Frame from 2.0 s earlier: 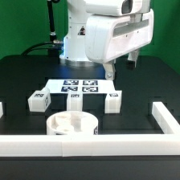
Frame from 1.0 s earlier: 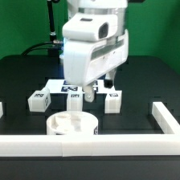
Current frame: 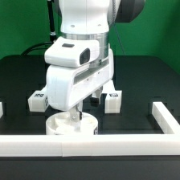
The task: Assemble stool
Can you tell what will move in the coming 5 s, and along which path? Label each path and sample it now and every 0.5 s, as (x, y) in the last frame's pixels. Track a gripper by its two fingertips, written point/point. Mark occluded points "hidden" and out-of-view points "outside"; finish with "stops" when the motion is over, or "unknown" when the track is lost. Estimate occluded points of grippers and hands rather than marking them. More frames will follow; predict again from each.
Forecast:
round white stool seat: (72, 126) (72, 126) (72, 126) (72, 126) (71, 127) (84, 126) (118, 126) (133, 126) (140, 126) stops
gripper: (78, 119)/(93, 106) (76, 121)/(91, 108) (74, 124)/(90, 111) (81, 118)/(84, 116) (82, 117)/(83, 117) (91, 117)/(91, 117) (124, 116)/(124, 116) (140, 117)/(140, 117) (148, 117)/(149, 116) (144, 118)/(150, 111) (133, 98)/(145, 88)

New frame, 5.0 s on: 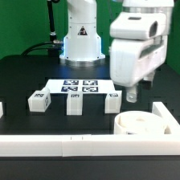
white stool leg with tags: (113, 102) (113, 102) (113, 102) (113, 102) (113, 102) (113, 102) (113, 102) hidden hidden hidden (125, 74)
gripper: (133, 98)/(145, 88) (97, 90)/(114, 83) (95, 91)/(118, 85) (96, 91)/(126, 90) (99, 92)/(128, 93) (99, 97)/(127, 98) (99, 97)/(126, 97) (102, 100)/(129, 100) (104, 102)/(127, 102) (109, 101)/(123, 101) (117, 71)/(132, 71)

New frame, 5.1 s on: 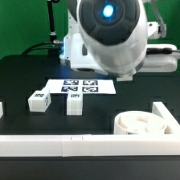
white stool leg with tags: (125, 74) (130, 77) (141, 74) (150, 79) (158, 84) (160, 89) (162, 91) (161, 94) (153, 96) (155, 95) (159, 96)
gripper: (119, 70)/(133, 70) (123, 76)/(139, 75) (133, 68)/(150, 66) (148, 70)/(165, 67) (150, 74)/(167, 71) (149, 79)/(168, 76) (153, 82)/(171, 79) (154, 82)/(172, 79) (145, 84)/(162, 82) (147, 85)/(164, 82) (150, 85)/(168, 82)

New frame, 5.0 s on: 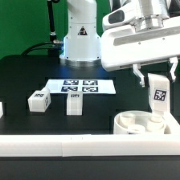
white stool leg with tags: (159, 96) (156, 101) (153, 103) stops
gripper: (150, 85)/(168, 82) (149, 90)/(166, 87) (145, 92)/(162, 90) (142, 90)/(176, 85) (147, 79)/outside (141, 84)/(175, 78) (143, 80)/(178, 73) (144, 86)/(170, 76) (160, 90)/(165, 78) (161, 91)/(165, 80) (146, 95)/(153, 85)

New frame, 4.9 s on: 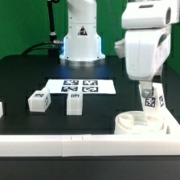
white stool leg with tags: (152, 102) (151, 103) (153, 103) (157, 102) (157, 103) (159, 103) (162, 105) (164, 105) stops
gripper: (149, 95)/(156, 84) (149, 96)/(155, 88) (152, 94)/(156, 89) (151, 94)/(164, 90) (150, 92)/(168, 91) (150, 92)/(167, 93) (163, 91)/(170, 94) (165, 90)/(171, 95) (163, 87)/outside (156, 90)/outside (155, 92)/outside

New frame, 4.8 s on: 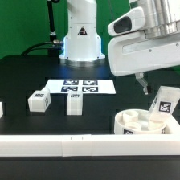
white stool leg with tags: (164, 105) (164, 105) (164, 105) (164, 105) (164, 106) (163, 106) (161, 106) (158, 106) (154, 106) (152, 107) (149, 108)
gripper: (154, 92)/outside (159, 95)/outside (170, 96)/outside (173, 98)/(167, 90) (170, 96)/(166, 92) (164, 97)/(167, 92) (159, 97)/(170, 93) (151, 96)/(168, 94) (146, 96)/(164, 95) (145, 95)/(156, 95) (150, 95)/(149, 96)

